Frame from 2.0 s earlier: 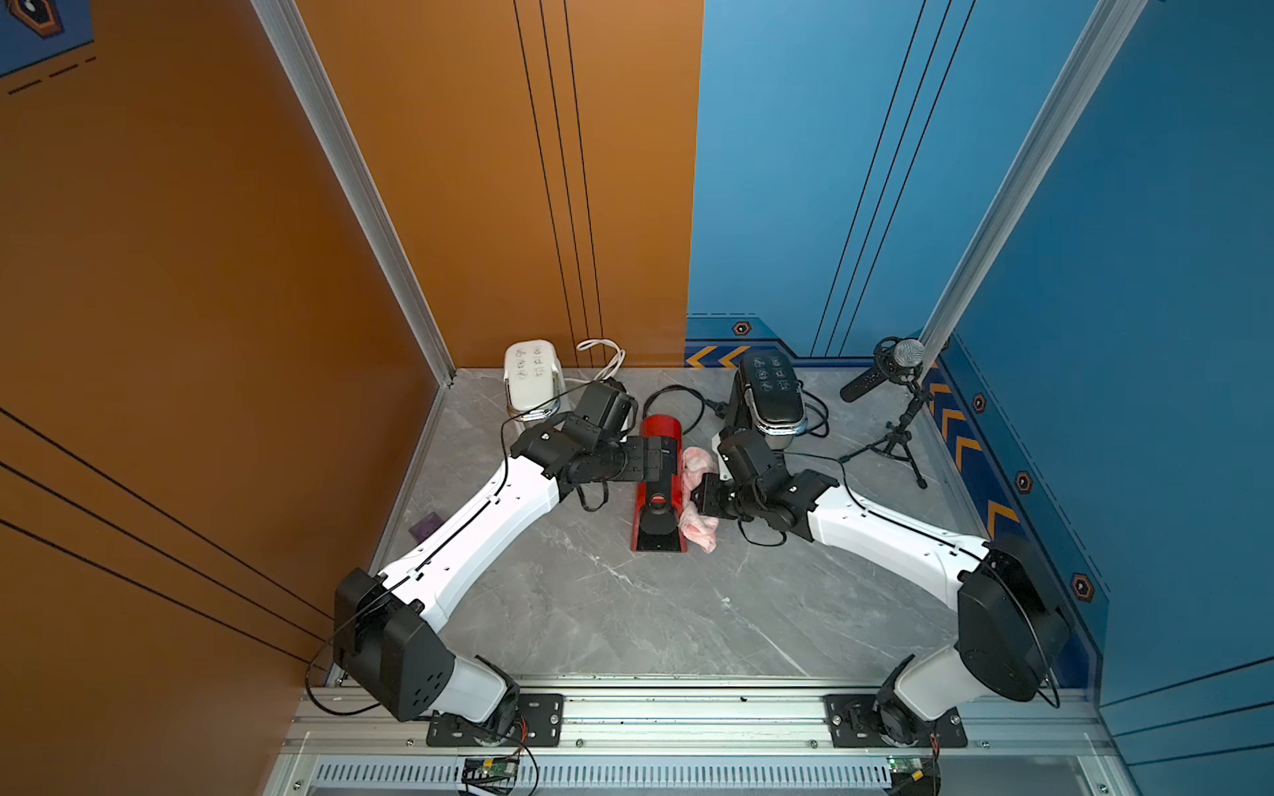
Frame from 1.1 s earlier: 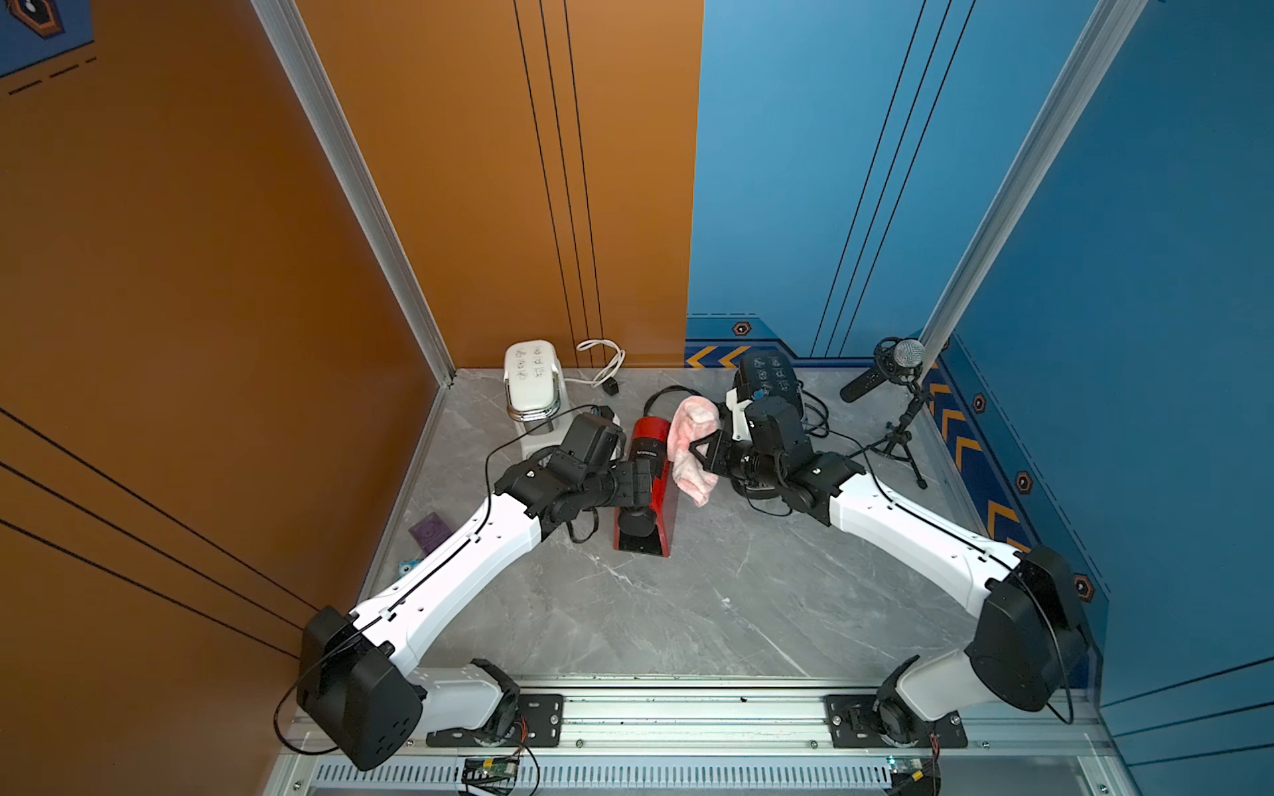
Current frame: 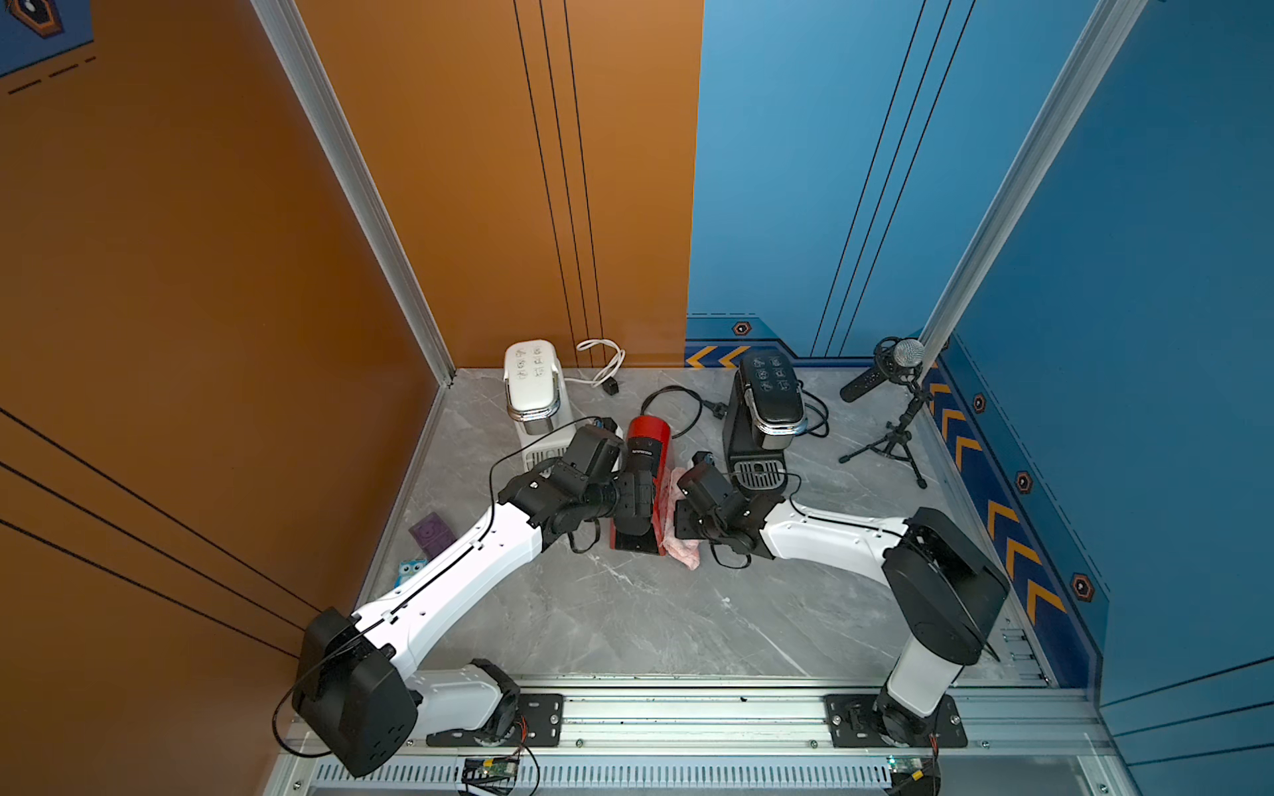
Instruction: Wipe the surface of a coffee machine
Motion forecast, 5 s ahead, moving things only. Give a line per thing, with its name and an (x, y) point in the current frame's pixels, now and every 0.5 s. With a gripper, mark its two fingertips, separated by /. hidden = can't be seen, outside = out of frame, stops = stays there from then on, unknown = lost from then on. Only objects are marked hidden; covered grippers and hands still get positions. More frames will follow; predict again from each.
pink cloth: (683, 517) (680, 481) (681, 495) (680, 509) (679, 523) (680, 525) (683, 494) (674, 535) (709, 503) (730, 508) (731, 502)
robot's left gripper: (606, 490)/(653, 490) (603, 496)/(651, 495) (606, 502)/(653, 501) (607, 503)/(655, 503) (608, 504)/(656, 503) (606, 503)/(654, 503) (607, 504)/(655, 503) (607, 505)/(655, 505) (566, 491)/(608, 484) (578, 517)/(579, 517) (601, 522)/(602, 522)
robot's right gripper: (678, 515)/(684, 515) (672, 471)/(678, 471) (676, 515)/(682, 516) (672, 474)/(679, 475) (677, 498)/(684, 499) (669, 505)/(676, 505) (676, 479)/(682, 480) (668, 540)/(674, 542) (704, 498)/(710, 499) (726, 511)/(733, 511) (744, 504)/(751, 505)

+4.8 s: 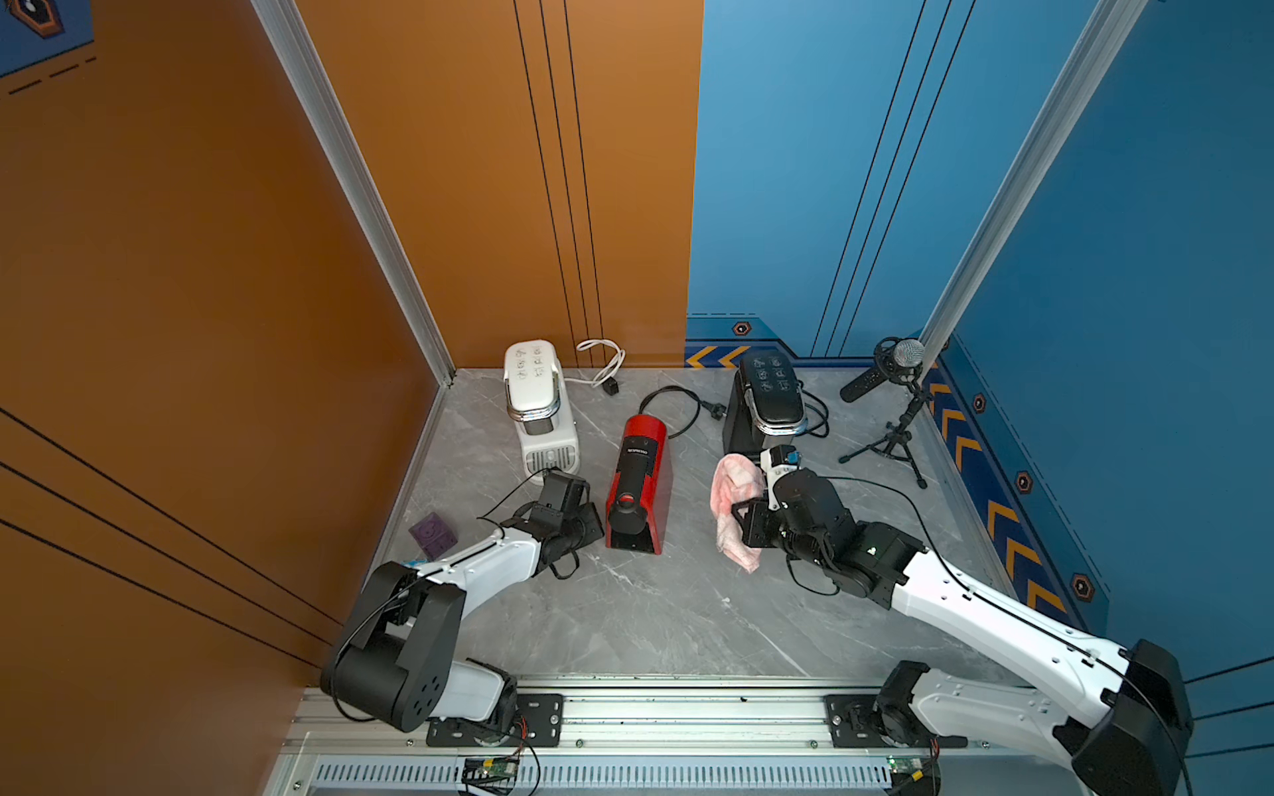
pink cloth: (736, 509) (725, 493) (714, 477) (696, 460) (651, 442) (654, 430) (676, 460) (653, 431) (675, 475) (667, 462) (658, 449)
red coffee machine: (637, 488) (648, 488) (658, 488) stops
robot's left gripper: (591, 524)/(591, 524) (617, 523)/(618, 523) (644, 536)/(645, 536) (624, 536)/(630, 535) (583, 533)/(601, 528) (582, 538)/(602, 532) (588, 526)/(609, 520) (583, 517)/(626, 507) (590, 500)/(635, 492) (579, 492)/(623, 483) (588, 467)/(627, 458)
robot's right gripper: (734, 509)/(741, 509) (757, 497)/(764, 498) (765, 498)/(771, 499) (687, 459)/(694, 458) (655, 443)/(662, 441) (656, 423)/(663, 422) (685, 470)/(693, 469) (652, 422)/(659, 422) (681, 480)/(689, 478) (642, 417)/(649, 416) (654, 426)/(659, 425)

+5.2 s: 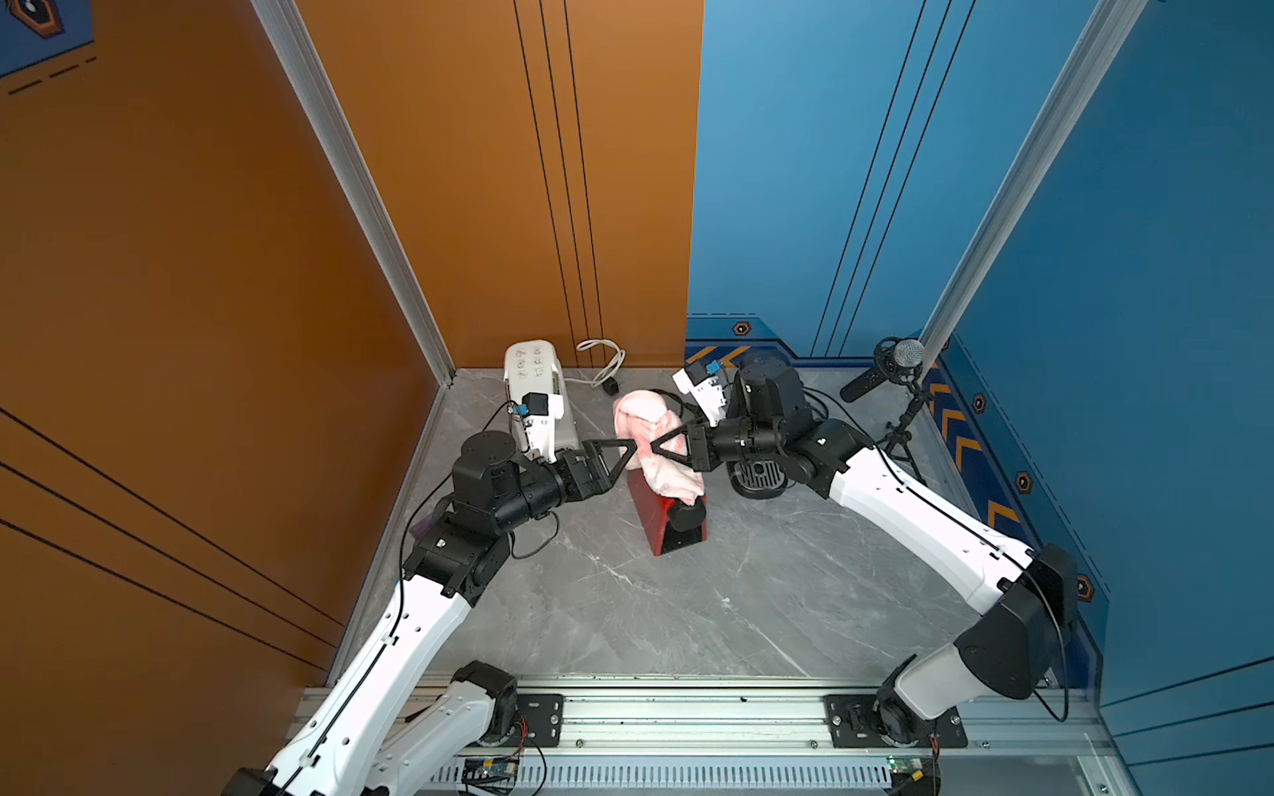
pink cloth: (655, 444) (645, 461) (635, 473) (629, 474) (625, 464) (625, 458) (629, 490) (629, 497) (632, 502) (633, 503) (636, 523)
robot's left gripper: (603, 452)/(634, 444) (628, 459)/(646, 454) (639, 454)/(649, 451) (628, 452)/(632, 451) (614, 440)/(619, 437) (627, 438)/(632, 435) (628, 470)/(634, 468) (628, 477)/(634, 474) (629, 465)/(635, 463) (632, 501)/(638, 499) (636, 484)/(643, 482)
robot's right gripper: (652, 446)/(656, 444) (641, 452)/(642, 451) (625, 482)/(626, 481) (628, 503)/(638, 497) (686, 474)/(720, 465) (665, 450)/(696, 441) (658, 456)/(683, 449) (659, 459)/(684, 452) (661, 463)/(687, 456) (663, 476)/(698, 466) (663, 481)/(712, 462)

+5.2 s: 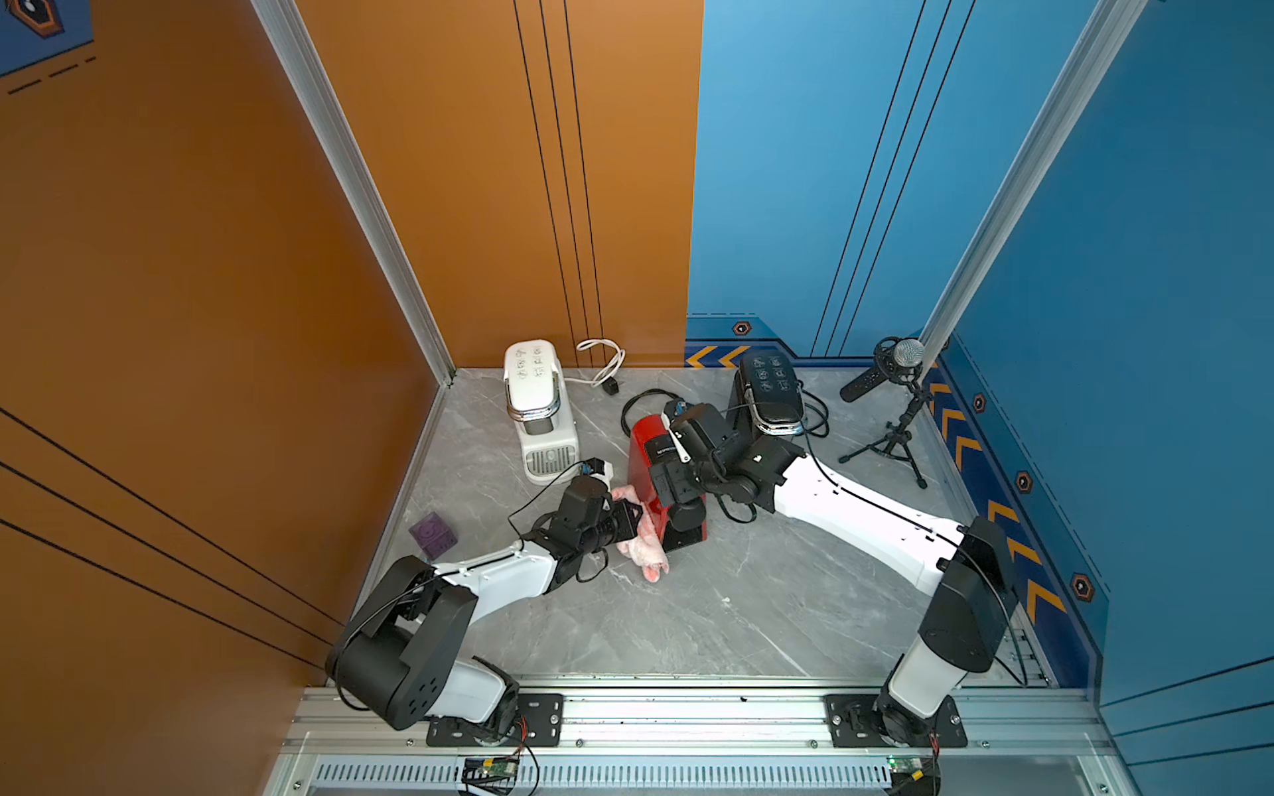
pink cloth: (637, 533) (625, 529) (615, 527) (611, 492) (636, 437) (649, 442) (639, 458) (633, 471) (630, 478) (636, 466) (638, 482)
red coffee machine: (667, 488) (667, 488) (669, 492) (685, 513) (691, 529) stops
robot's left gripper: (635, 512)/(642, 510) (620, 509)/(627, 507) (612, 504)/(619, 503) (609, 469)/(616, 467) (634, 402)/(640, 400) (652, 433)/(659, 431) (644, 444)/(651, 442) (639, 453)/(645, 450) (637, 483)/(643, 480) (637, 450)/(642, 447) (638, 476)/(644, 473)
robot's right gripper: (654, 480)/(701, 459) (649, 481)/(691, 462) (658, 485)/(693, 468) (676, 510)/(710, 489) (683, 528)/(717, 505) stops

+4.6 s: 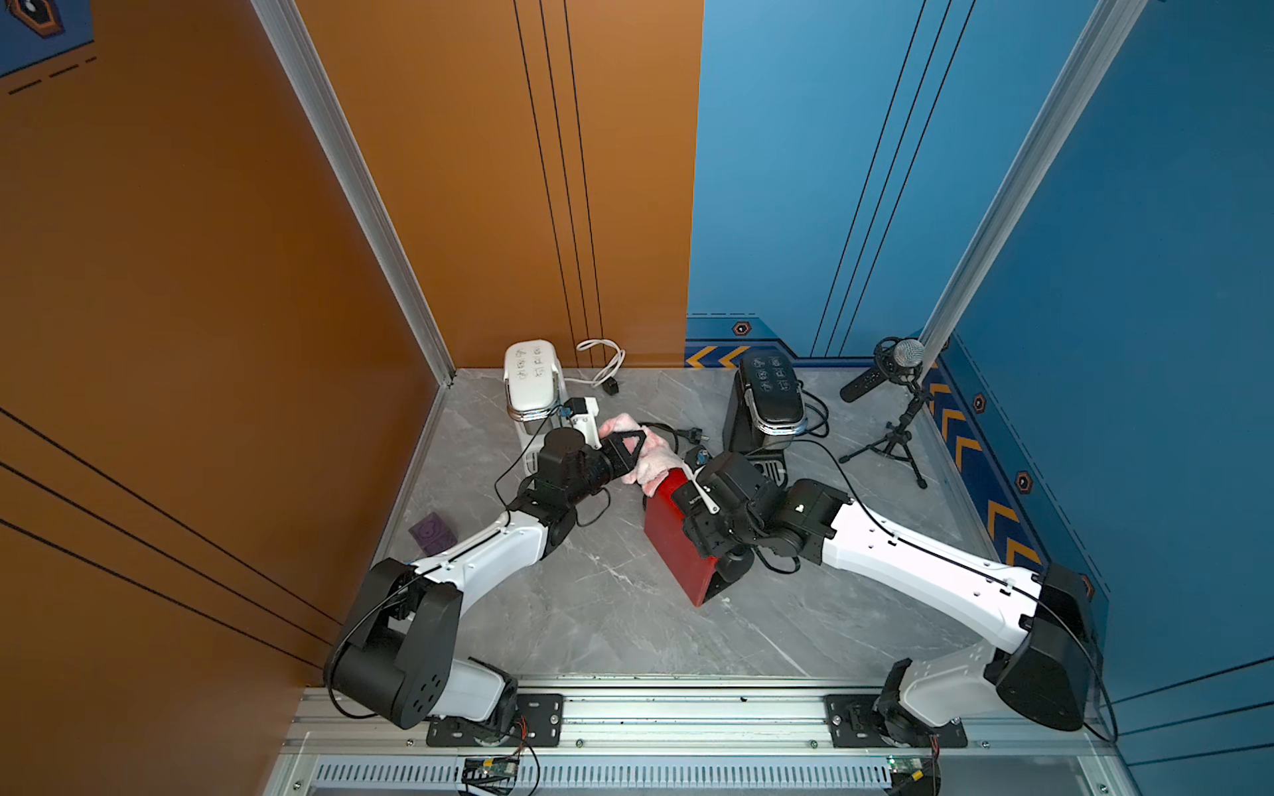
pink cloth: (643, 454) (637, 489) (636, 481) (633, 479) (634, 480) (639, 468) (636, 481) (630, 509) (636, 538) (640, 560) (633, 557)
robot's left gripper: (639, 438)/(644, 435) (638, 484)/(644, 481) (634, 491)/(640, 488) (644, 456)/(649, 453) (638, 502)/(644, 499) (644, 449)/(649, 447) (641, 494)/(646, 491) (633, 470)/(639, 467) (625, 504)/(631, 503) (629, 541)/(637, 539) (626, 535)/(633, 534)

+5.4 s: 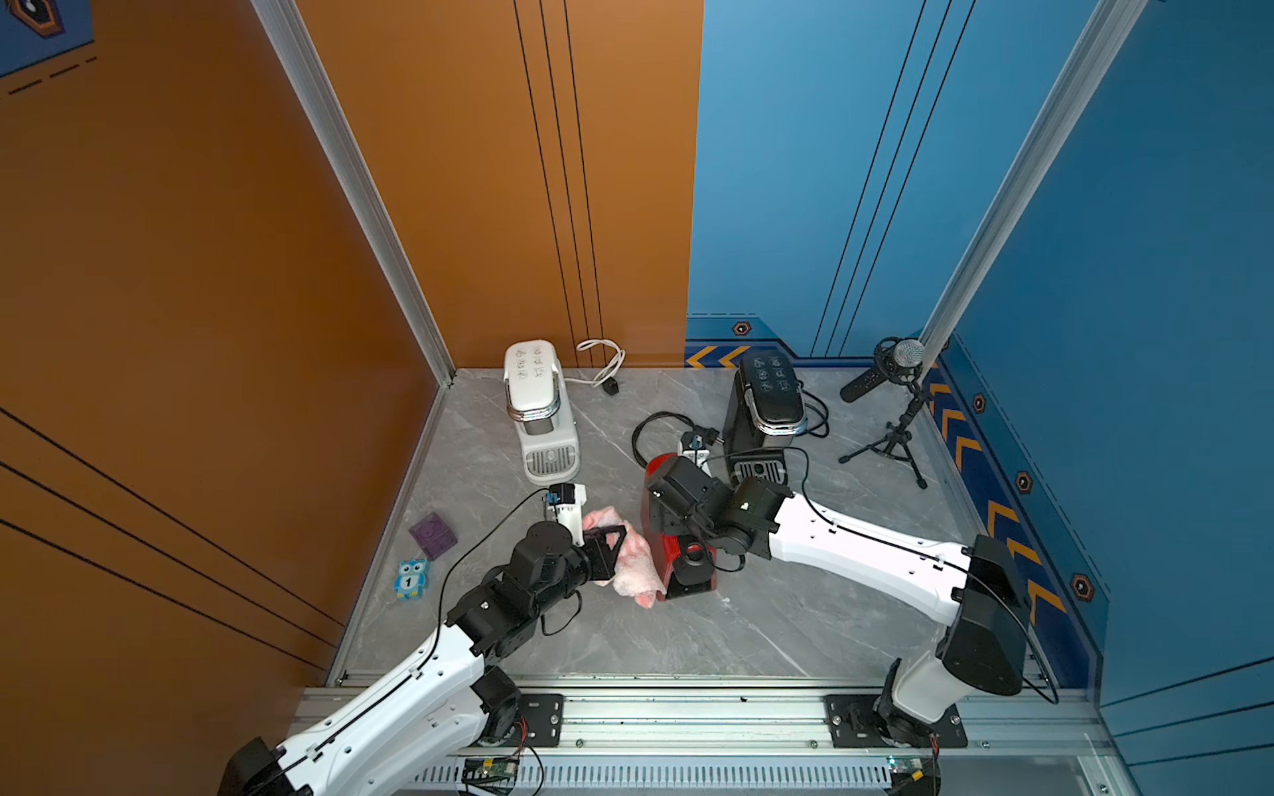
pink cloth: (627, 557) (620, 525) (613, 490) (622, 484) (635, 486) (660, 524) (684, 563) (709, 601) (708, 580) (729, 551) (758, 523)
red coffee machine: (681, 529) (681, 529) (681, 529) (681, 529) (681, 529) (680, 527) (679, 524) (679, 521) (672, 507) stops
robot's left gripper: (617, 531)/(624, 530) (599, 514)/(607, 512) (612, 462)/(617, 461) (637, 455)/(641, 455) (635, 469)/(650, 467) (621, 453)/(650, 447) (657, 478)/(695, 486) (650, 481)/(688, 489) (639, 468)/(677, 473) (633, 467)/(670, 471) (627, 473)/(664, 477)
robot's right gripper: (656, 502)/(704, 499) (651, 480)/(707, 476) (635, 497)/(670, 484) (616, 502)/(636, 495) (638, 500)/(641, 499) (711, 549)/(716, 548) (736, 621)/(741, 619) (715, 612)/(720, 611) (710, 581)/(715, 580) (720, 567)/(725, 566) (771, 536)/(777, 536)

